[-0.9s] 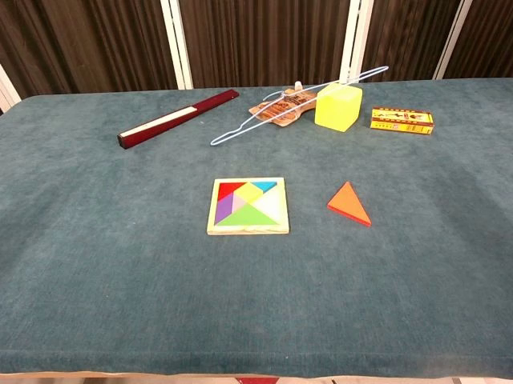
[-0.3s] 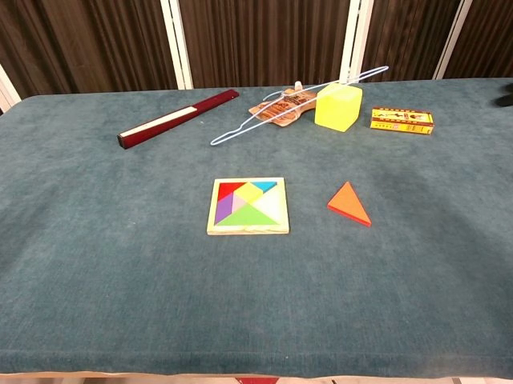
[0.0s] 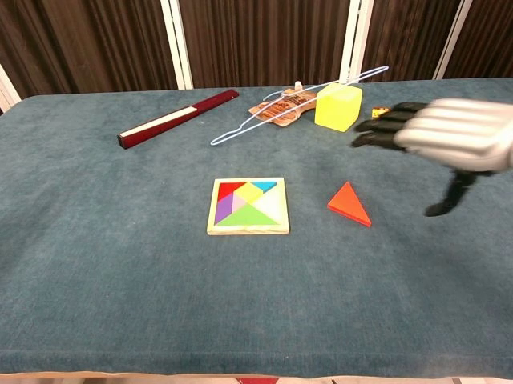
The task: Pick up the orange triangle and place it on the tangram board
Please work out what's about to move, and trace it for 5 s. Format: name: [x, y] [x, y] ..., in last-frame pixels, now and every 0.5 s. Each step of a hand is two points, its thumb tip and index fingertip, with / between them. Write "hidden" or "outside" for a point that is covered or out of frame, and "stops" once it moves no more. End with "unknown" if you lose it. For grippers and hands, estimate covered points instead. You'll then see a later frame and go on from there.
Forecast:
orange triangle: [349, 205] [349, 205] [349, 205] [355, 207] [316, 186] [277, 188] [268, 192] [266, 197] stops
five-fingered robot hand: [426, 213]/[353, 145] [392, 220]/[332, 177] [375, 221]/[332, 194] [371, 218]/[339, 197] [330, 197]/[303, 176] [290, 199]/[265, 177] [280, 201]/[255, 180] [280, 203]/[256, 181] [282, 192]/[261, 175] [282, 187]/[265, 175] [280, 194]/[265, 183]

